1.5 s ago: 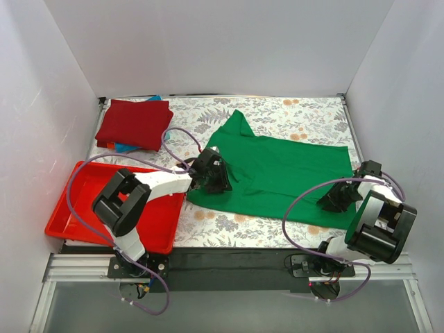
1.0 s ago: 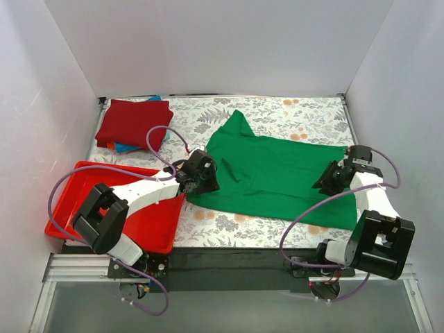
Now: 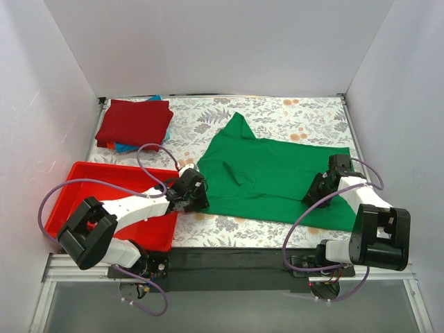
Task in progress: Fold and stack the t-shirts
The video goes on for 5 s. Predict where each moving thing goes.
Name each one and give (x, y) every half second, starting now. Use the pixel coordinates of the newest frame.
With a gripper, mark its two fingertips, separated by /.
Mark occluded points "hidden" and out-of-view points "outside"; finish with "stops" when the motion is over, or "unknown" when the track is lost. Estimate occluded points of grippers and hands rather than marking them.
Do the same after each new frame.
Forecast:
robot's left gripper: (199, 207)/(208, 204) (217, 185)/(226, 183) (222, 178)/(231, 177) (229, 174)/(237, 172) (227, 172)/(235, 170) (227, 172)/(235, 170) (227, 171)/(235, 169) (228, 168)/(237, 166) (227, 164)/(236, 162) (233, 150)/(241, 148) (225, 150)/(234, 147)
robot's right gripper: (303, 201)/(309, 204) (298, 180)/(304, 182) (262, 176)/(267, 176) (252, 178)/(257, 178) (252, 180)/(257, 180) (254, 178)/(254, 178) (256, 174)/(256, 174) (259, 175)/(259, 175) (259, 178)/(266, 178) (277, 166)/(286, 168) (301, 161)/(309, 164)

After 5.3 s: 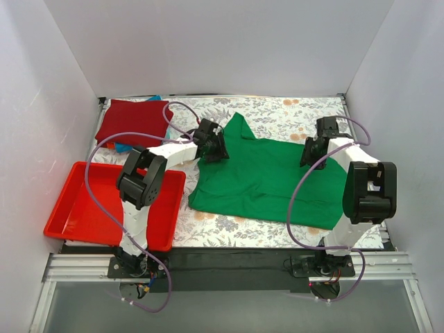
green t-shirt: (273, 178) (272, 183) (271, 191) (271, 196) stops
robot's left gripper: (220, 160)/(228, 157) (214, 168)/(223, 166) (212, 183)/(221, 181) (209, 193)/(218, 190) (219, 166)/(229, 163) (218, 143)/(226, 140) (215, 142)/(223, 138) (211, 140)/(219, 136) (216, 133)/(223, 130) (219, 135)/(226, 132) (224, 136)/(229, 134)
robot's right gripper: (301, 166)/(310, 168) (300, 175)/(308, 178) (301, 184)/(309, 187) (302, 194)/(311, 197) (307, 172)/(316, 174) (331, 158)/(339, 162) (338, 156)/(345, 159) (338, 157)/(343, 159) (340, 157)/(340, 157) stops

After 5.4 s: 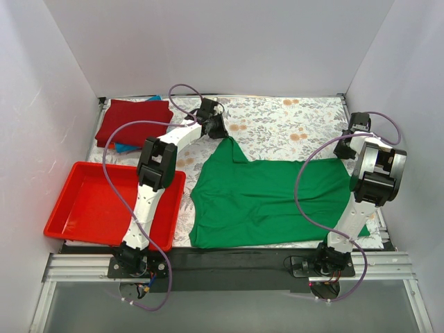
green t-shirt: (271, 199) (270, 190) (268, 174) (268, 171) (268, 178) (268, 183) stops
robot's left gripper: (227, 136)/(228, 136) (224, 124)/(226, 123) (214, 99)/(215, 98) (208, 118)/(209, 117) (201, 133)/(202, 132) (198, 154)/(199, 153) (199, 173)/(200, 172) (199, 179)/(200, 178) (199, 179)/(200, 178) (200, 166)/(201, 165) (200, 165)/(201, 164)
robot's right gripper: (339, 157)/(339, 157) (335, 155)/(335, 155) (340, 125)/(340, 125) (337, 134)/(337, 134) (336, 147)/(336, 147) (340, 158)/(340, 158) (343, 169)/(343, 169) (340, 172)/(351, 177) (292, 157)/(302, 159) (219, 190)/(225, 189) (222, 192)/(227, 190)

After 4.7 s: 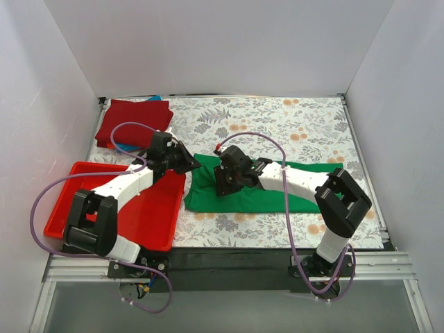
robot's left gripper: (200, 165)/(201, 164) (200, 165)/(201, 164) (200, 165)/(201, 165) (201, 176)/(203, 175) (208, 192)/(210, 192) (207, 198)/(209, 198) (207, 191)/(215, 189) (210, 193)/(218, 189) (209, 200)/(217, 196) (211, 196)/(219, 193) (215, 183)/(223, 180)
robot's right gripper: (217, 193)/(222, 192) (222, 193)/(228, 191) (227, 189)/(227, 189) (234, 192)/(234, 192) (240, 194)/(240, 194) (243, 195)/(243, 195) (244, 195)/(251, 192) (229, 190)/(236, 187) (239, 200)/(245, 198) (270, 174)/(277, 174) (289, 179)/(295, 179)

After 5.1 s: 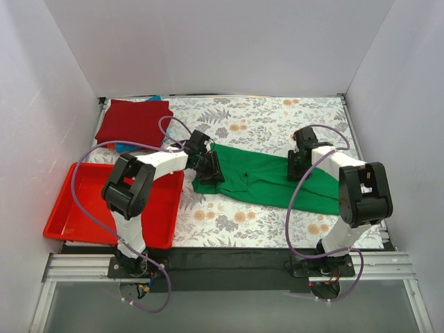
green t-shirt: (273, 180) (273, 178) (273, 182) (271, 181) (271, 182) (256, 179) (247, 174) (246, 167) stops
robot's left gripper: (215, 183)/(223, 180) (212, 160)/(220, 158) (215, 142)/(224, 140) (232, 143)/(240, 140) (231, 154)/(239, 150) (230, 139)/(236, 135) (228, 128)/(233, 124) (228, 122)/(233, 118) (228, 106)/(235, 103) (222, 200)/(234, 198) (213, 221)/(225, 219)
robot's right gripper: (289, 179)/(295, 179) (290, 188)/(296, 189) (289, 192)/(296, 193) (287, 199)/(294, 199) (281, 204)/(287, 204) (252, 204)/(258, 205) (243, 197)/(250, 198) (251, 188)/(258, 188) (261, 202)/(269, 201) (265, 218)/(272, 218) (267, 224)/(274, 223)

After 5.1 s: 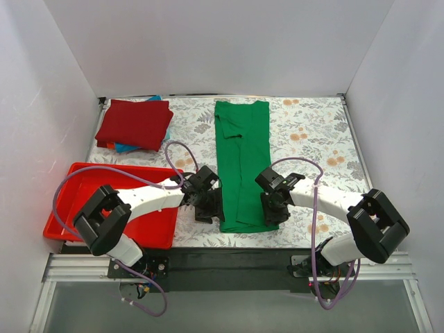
robot's left gripper: (212, 222)/(225, 220) (219, 228)/(226, 226) (223, 228)/(224, 228) (222, 228)/(224, 228) (222, 228)/(224, 228) (222, 228)/(224, 228) (222, 229)/(224, 228) (221, 229)/(223, 229) (221, 229)/(223, 229) (221, 230)/(223, 229) (218, 233)/(220, 233)
robot's right gripper: (268, 224)/(274, 223) (271, 224)/(271, 224) (272, 224)/(272, 224) (276, 225)/(276, 225) (277, 228)/(278, 228) (281, 230)/(281, 230) (285, 229)/(285, 229) (287, 230)/(287, 230) (279, 229)/(287, 229) (279, 230)/(284, 231) (279, 234)/(279, 234)

